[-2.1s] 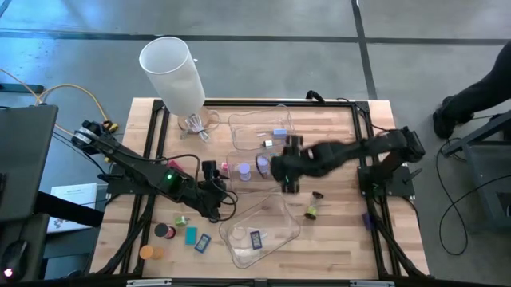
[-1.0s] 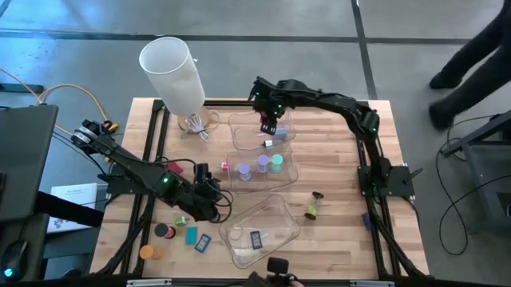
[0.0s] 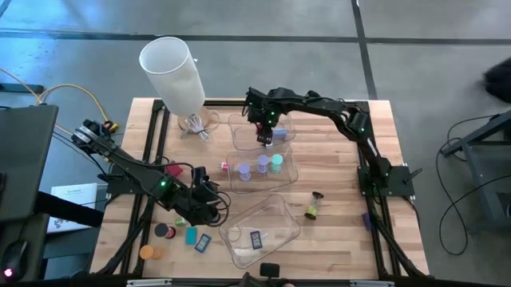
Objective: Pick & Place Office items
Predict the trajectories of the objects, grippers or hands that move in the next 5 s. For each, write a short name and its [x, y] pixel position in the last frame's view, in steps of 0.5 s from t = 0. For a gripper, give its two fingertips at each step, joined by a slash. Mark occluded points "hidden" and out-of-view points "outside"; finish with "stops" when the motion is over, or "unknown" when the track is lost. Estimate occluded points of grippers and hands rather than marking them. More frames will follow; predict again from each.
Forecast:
robot's left gripper: [219, 186]/[221, 201] [219, 186]/[221, 201] [219, 186]/[221, 201] [219, 181]/[221, 196] [212, 177]/[214, 192] [209, 193]/[209, 208] [200, 215]/[195, 231] [197, 223]/[190, 239] [193, 206]/[192, 221] [187, 209]/[187, 223] [183, 214]/[183, 228]
robot's right gripper: [262, 136]/[264, 128] [262, 138]/[264, 128] [264, 130]/[267, 117] [271, 136]/[273, 121] [296, 160]/[299, 144] [299, 183]/[303, 165] [298, 211]/[304, 194] [288, 220]/[295, 204] [285, 224]/[293, 208] stops

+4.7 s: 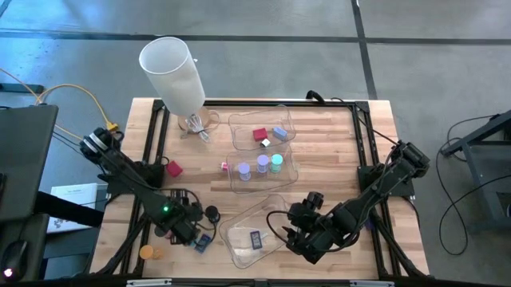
robot's left gripper: [185, 211]/[185, 225] [183, 216]/[181, 231] [184, 214]/[185, 228] [192, 221]/[188, 235] [200, 230]/[198, 245] [202, 237]/[205, 251] [203, 233]/[210, 244] [201, 236]/[209, 246] [200, 236]/[208, 246] [200, 239]/[207, 246] [202, 241]/[204, 243]
robot's right gripper: [283, 226]/[291, 210] [281, 225]/[289, 209] [279, 225]/[287, 209] [279, 224]/[286, 208] [279, 224]/[286, 208] [279, 223]/[284, 206] [282, 229]/[286, 212] [286, 237]/[289, 219] stops

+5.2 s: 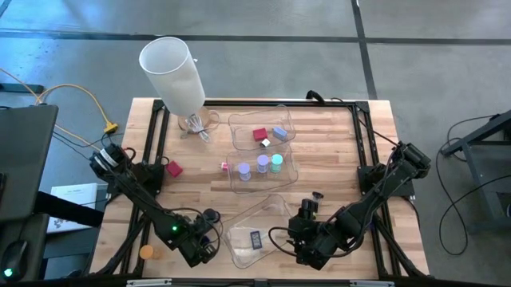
blue rectangular stamp: [203, 243] [204, 242] [211, 233] [229, 221] [242, 234] [249, 229] [251, 228] [252, 227] [254, 227] [256, 226] [258, 225]
robot's left gripper: [203, 242]/[204, 243] [205, 241]/[206, 243] [207, 239]/[208, 242] [235, 225]/[235, 228] [246, 236]/[245, 240] [252, 229]/[252, 233] [253, 229]/[253, 233] [253, 227]/[253, 233] [253, 225]/[253, 232] [253, 221]/[253, 237] [246, 233]/[246, 249]
robot's right gripper: [288, 239]/[290, 221] [288, 239]/[290, 221] [286, 240]/[289, 222] [262, 246]/[263, 225] [250, 242]/[251, 220] [243, 239]/[243, 217] [243, 232]/[243, 223] [244, 230]/[244, 226] [248, 230]/[248, 227] [257, 226]/[257, 223] [261, 229]/[262, 226]

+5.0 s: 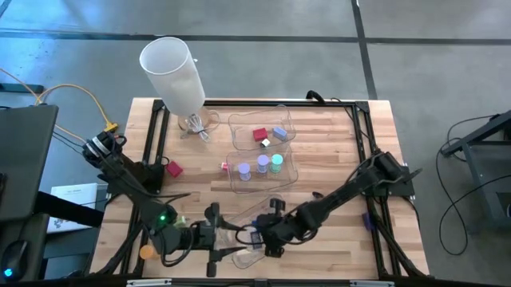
blue rectangular stamp: [258, 225] hidden hidden hidden hidden hidden hidden hidden [278, 221] stops
dark rectangular stamp with label: [255, 240] [255, 240] [253, 242] [258, 230] [263, 234] [267, 237] stops
robot's left gripper: [246, 233]/[246, 249] [236, 236]/[236, 253] [236, 236]/[236, 253] [236, 236]/[236, 253] [236, 236]/[236, 253] [234, 239]/[234, 256] [234, 239]/[234, 255] [234, 238]/[234, 254] [233, 238]/[233, 254] [233, 240]/[233, 256] [230, 244]/[230, 260]
robot's right gripper: [261, 229]/[262, 226] [272, 228]/[273, 225] [272, 226]/[273, 223] [272, 227]/[273, 224] [274, 230]/[275, 227] [276, 231]/[277, 228] [275, 232]/[276, 227] [278, 233]/[279, 229] [323, 228]/[325, 224] [335, 217]/[338, 214] [328, 217]/[341, 210]

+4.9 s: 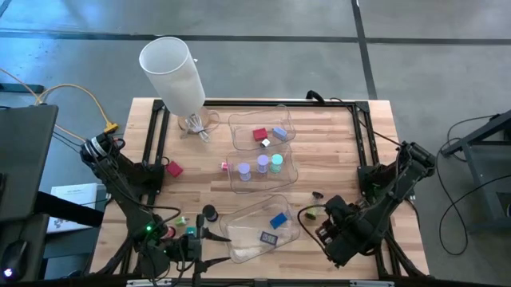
green stamp with black knob: [314, 206] [314, 206] [314, 206] hidden hidden hidden hidden hidden hidden hidden [294, 231]
robot's left gripper: [231, 243]/[231, 259] [221, 251]/[219, 267] [206, 264]/[203, 280] [204, 270]/[199, 285] [202, 273]/outside [201, 275]/outside [201, 273]/outside [201, 272]/outside [205, 268]/[200, 284] [217, 256]/[214, 271] [239, 230]/[238, 244]
robot's right gripper: [330, 218]/[341, 210] [326, 216]/[339, 210] [323, 209]/[337, 205] [323, 204]/[336, 201] [311, 201]/[324, 200] [308, 202]/[321, 201] [309, 205]/[322, 206] [311, 204]/[322, 204] [316, 203]/[323, 202] [315, 208]/[322, 205] [291, 238]/[293, 230]

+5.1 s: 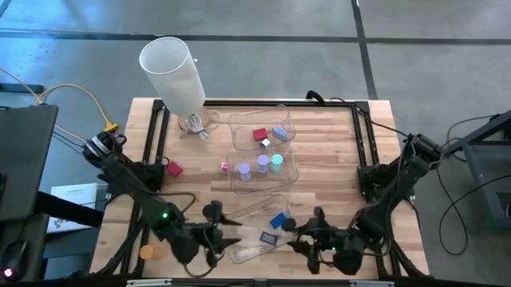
green stamp with black knob: [294, 231] [287, 232] [283, 236] [268, 235] [263, 232] [261, 229] stops
robot's left gripper: [243, 225]/[242, 239] [252, 216]/[251, 230] [256, 209]/[253, 230] [258, 212]/[253, 229] [258, 224]/[249, 239] [263, 217]/[255, 235] [266, 214]/[259, 233] [268, 220]/[259, 235] [267, 222]/[261, 232] [266, 224]/[261, 233] [260, 222]/[259, 233]
robot's right gripper: [288, 241]/[289, 232] [283, 242]/[284, 233] [280, 247]/[279, 237] [269, 250]/[267, 241] [262, 241]/[260, 233] [262, 239]/[259, 231] [261, 238]/[258, 230] [262, 238]/[259, 230] [262, 238]/[260, 230] [263, 239]/[260, 230] [265, 236]/[263, 213]

